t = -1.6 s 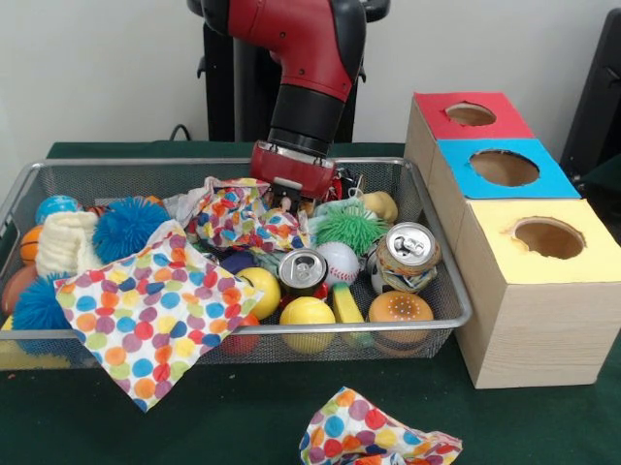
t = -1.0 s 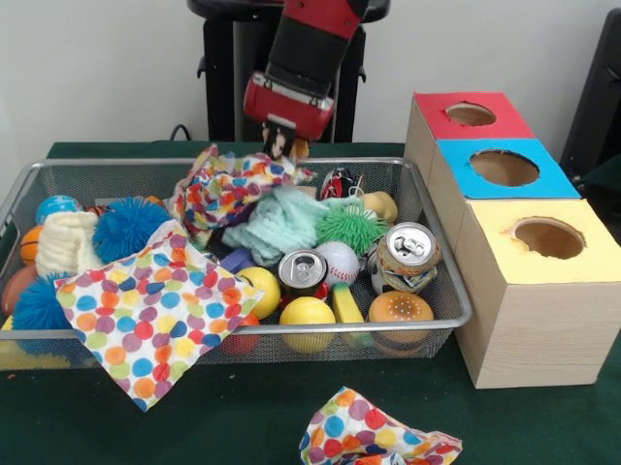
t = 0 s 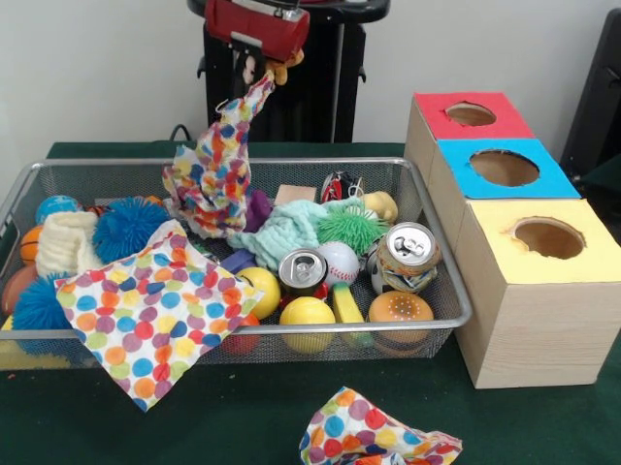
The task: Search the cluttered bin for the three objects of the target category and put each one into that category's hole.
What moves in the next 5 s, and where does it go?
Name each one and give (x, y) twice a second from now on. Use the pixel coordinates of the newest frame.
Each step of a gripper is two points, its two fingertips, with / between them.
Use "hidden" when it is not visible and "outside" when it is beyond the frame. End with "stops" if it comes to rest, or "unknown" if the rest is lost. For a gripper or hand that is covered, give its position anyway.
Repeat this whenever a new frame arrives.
small brown teddy bear: (275, 67) (228, 70) (195, 73) (206, 75) (201, 72) (199, 67) (201, 62) (176, 51) (154, 42) (140, 43) (121, 43)
crumpled polka-dot napkin: (215, 172) (218, 199) (220, 221) stops
gripper: (236, 108)/(236, 108) (192, 120)/(192, 120) (157, 120)/(157, 120) (180, 126)/(180, 126) (168, 127)/(168, 127) (172, 121)/(172, 121) (175, 119)/(175, 119) (152, 109)/(152, 109) (129, 102)/(129, 102) (118, 105)/(118, 105) (99, 105)/(99, 105)

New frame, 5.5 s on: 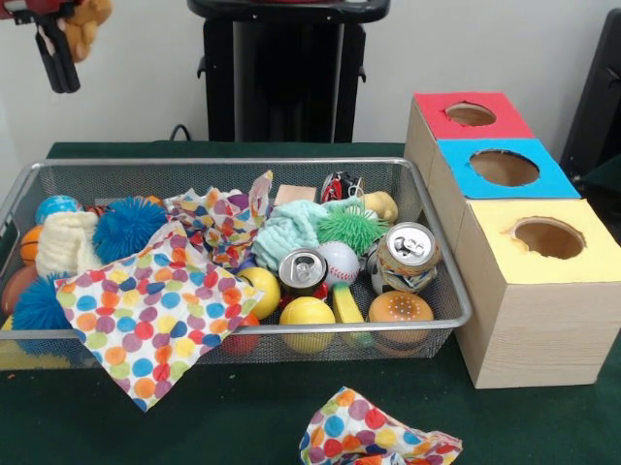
small brown teddy bear: (80, 26) (146, 192) stops
wooden cube: (294, 209) (294, 209) (294, 209) (294, 209) (294, 209) (294, 209) (294, 209) (294, 209) (292, 211) (285, 216) (278, 219)
gripper: (60, 89)/(56, 89) (70, 83)/(42, 84) (76, 84)/(46, 85) (146, 96)/(106, 93) (271, 112)/(229, 107) (286, 114)/(245, 110) (266, 160)/(228, 155) (282, 180)/(248, 176) (291, 195)/(260, 191) (280, 206)/(249, 201) (273, 211)/(241, 205)

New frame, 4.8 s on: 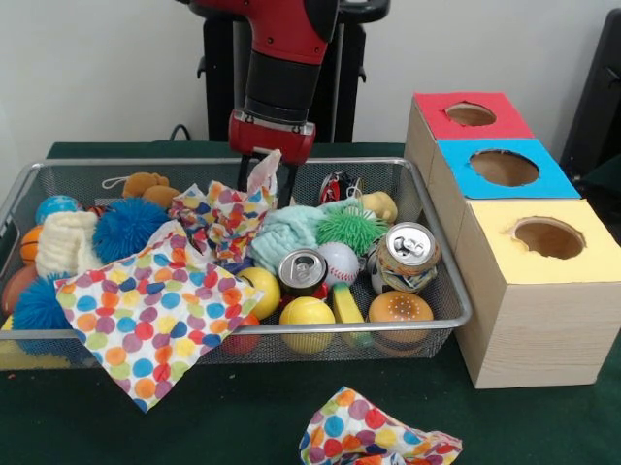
crumpled polka-dot napkin: (225, 215) (226, 209) (226, 211) (226, 211) (226, 211) (227, 213) (236, 220) (242, 223) (241, 223) (243, 223) (215, 212)
mint green cloth: (288, 234) (289, 234) (290, 232) (290, 232) (290, 233) (290, 234) (291, 238) (291, 242) (292, 242) (294, 237) (283, 208)
gripper: (273, 210)/(242, 204) (272, 209)/(240, 202) (278, 188)/(246, 179) (281, 184)/(249, 174) (283, 202)/(250, 192) (287, 215)/(253, 204) (289, 238)/(254, 227) (286, 272)/(260, 266) (274, 275)/(274, 275) (275, 267)/(275, 267) (268, 177)/(268, 177)

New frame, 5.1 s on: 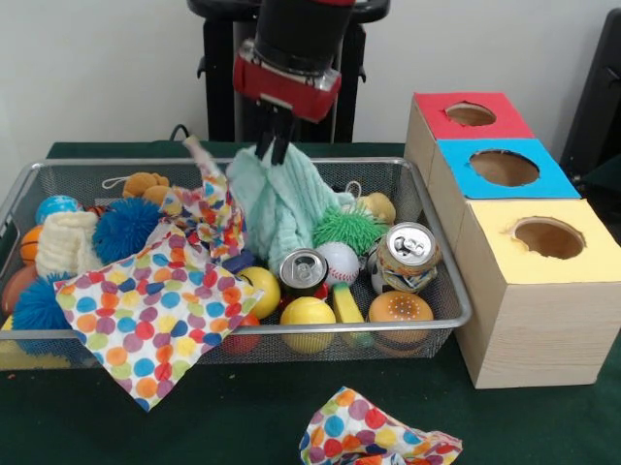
crumpled polka-dot napkin: (208, 209) (220, 212) (208, 213) (201, 203) (195, 201) (198, 205) (199, 205) (204, 206) stops
mint green cloth: (280, 201) (267, 176) (261, 177) (245, 158) (213, 111) (213, 107) (215, 103) (213, 93) (225, 90) (219, 92) (213, 96)
gripper: (265, 163)/(265, 163) (235, 118)/(235, 118) (230, 115)/(230, 115) (211, 83)/(211, 83) (169, 18)/(169, 18) outside outside outside outside outside outside

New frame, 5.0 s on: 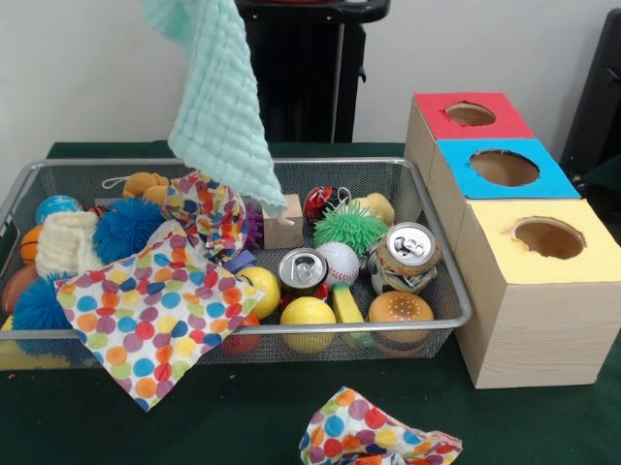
crumpled polka-dot napkin: (206, 208) (215, 209) (224, 210) stops
mint green cloth: (213, 96) (211, 65) (194, 49) (176, 51) (177, 51) (172, 47) (36, 21) (48, 15) (82, 121) (111, 228) (112, 231)

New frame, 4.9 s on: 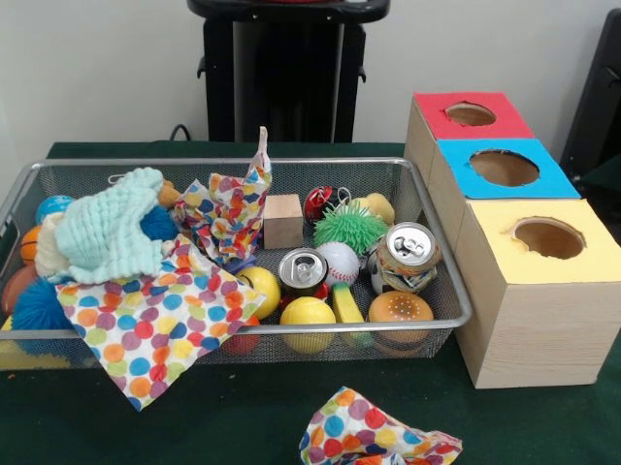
gripper: outside outside outside outside (168, 29)/(131, 16) (177, 53)/(139, 41) (203, 86)/(165, 74) (223, 118)/(187, 106) (229, 144)/(194, 132) (231, 150)/(199, 138) (236, 160)/(205, 148)

